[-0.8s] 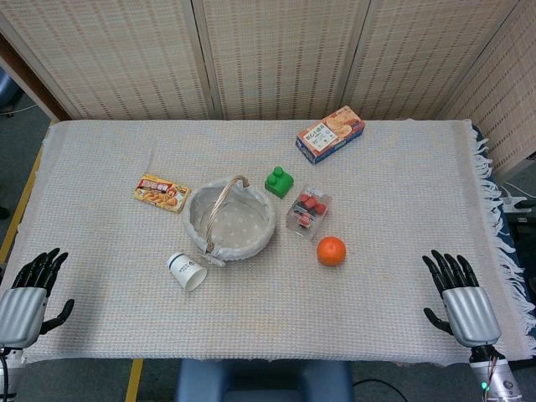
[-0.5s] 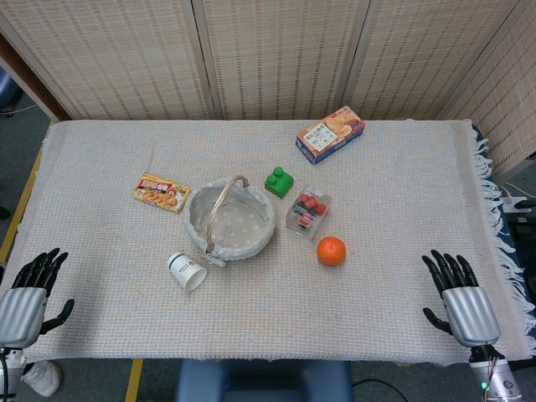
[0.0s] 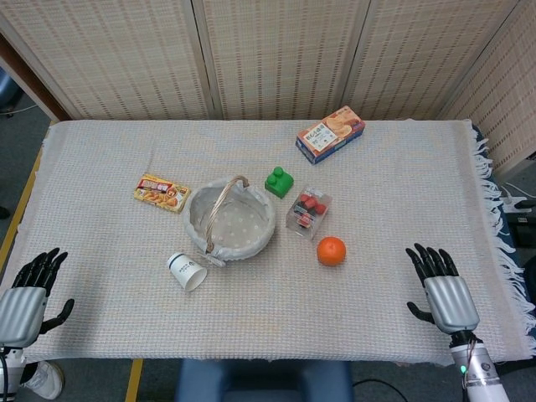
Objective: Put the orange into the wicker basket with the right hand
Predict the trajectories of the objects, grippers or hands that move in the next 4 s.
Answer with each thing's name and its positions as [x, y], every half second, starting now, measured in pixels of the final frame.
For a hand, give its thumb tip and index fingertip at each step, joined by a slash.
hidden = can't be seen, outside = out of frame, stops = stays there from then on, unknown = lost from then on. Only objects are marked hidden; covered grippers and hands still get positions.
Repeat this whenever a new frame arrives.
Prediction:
orange: [331, 251] [331, 251] [331, 251] [329, 251] [313, 237] [277, 217] [253, 222] [235, 232] [235, 226]
right robot hand: [409, 303]/[407, 249] [353, 282]/[351, 230] [332, 275]/[331, 230] [319, 267]/[318, 227] [302, 250]/[303, 213] [266, 229]/[267, 198] [242, 235]/[243, 201] [242, 235]/[241, 189] [309, 247]/[306, 193]

